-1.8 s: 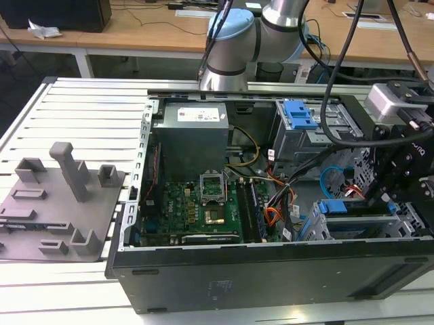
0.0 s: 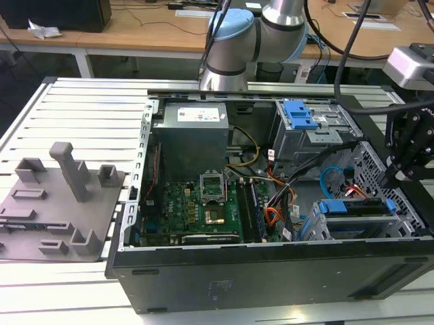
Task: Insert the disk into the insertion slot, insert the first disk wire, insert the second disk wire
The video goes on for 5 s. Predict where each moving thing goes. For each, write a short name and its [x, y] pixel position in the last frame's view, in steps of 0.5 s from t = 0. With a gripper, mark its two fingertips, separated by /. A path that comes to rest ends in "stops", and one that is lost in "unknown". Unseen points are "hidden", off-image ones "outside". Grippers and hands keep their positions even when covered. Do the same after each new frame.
gripper: [387, 179]/[390, 183] [385, 181]/[386, 181] [375, 181]/[375, 181] [364, 182]/[364, 182] [359, 182]/[359, 182] [358, 182]/[359, 182] [358, 182]/[359, 182] [358, 182]/[359, 182] [355, 176]/[362, 188] stops

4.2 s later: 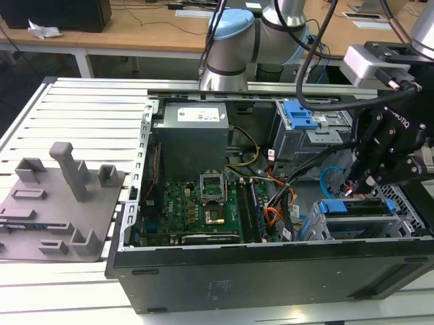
gripper: [355, 176]/[362, 188] [355, 177]/[363, 188] [356, 176]/[364, 187] [358, 172]/[367, 183] [355, 166]/[364, 177] [349, 155]/[357, 165] [345, 148]/[353, 158] [345, 149]/[354, 158] [345, 151]/[354, 160] [347, 157]/[358, 166] [345, 163]/[356, 171]

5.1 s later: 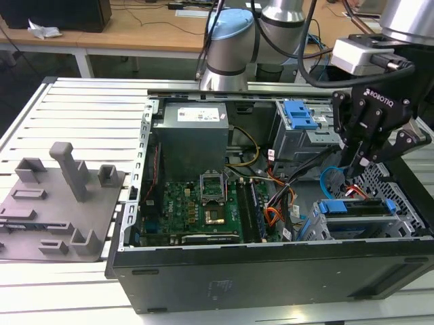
gripper: [345, 163]/[355, 172] [344, 167]/[354, 175] [343, 168]/[354, 177] [345, 170]/[352, 175] [347, 171]/[350, 174] [341, 163]/[344, 166] [338, 160]/[341, 163] [338, 165]/[341, 168] [340, 169]/[343, 172] stops

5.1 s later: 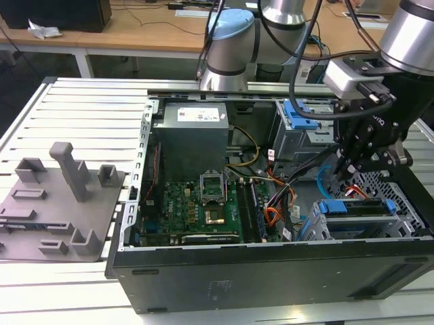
blue SATA cable: [329, 177] [330, 178] [331, 179] [332, 181] [333, 182] [335, 185] [337, 188] [338, 188] stops
gripper: [341, 171]/[344, 174] [342, 173]/[344, 176] [342, 173]/[344, 177] [342, 174]/[344, 177] [346, 181]/[348, 184] [349, 186]/[351, 190] [351, 190]/[353, 194] [353, 194]/[355, 198] [355, 198]/[357, 202] [358, 199]/[360, 202] [358, 195]/[360, 198]

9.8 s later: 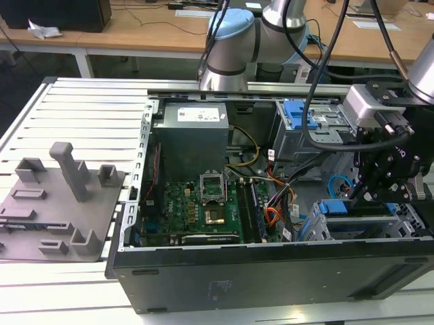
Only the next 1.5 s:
gripper: [358, 197]/[360, 200] [357, 196]/[361, 203] [360, 192]/[364, 199] [365, 186]/[367, 189]

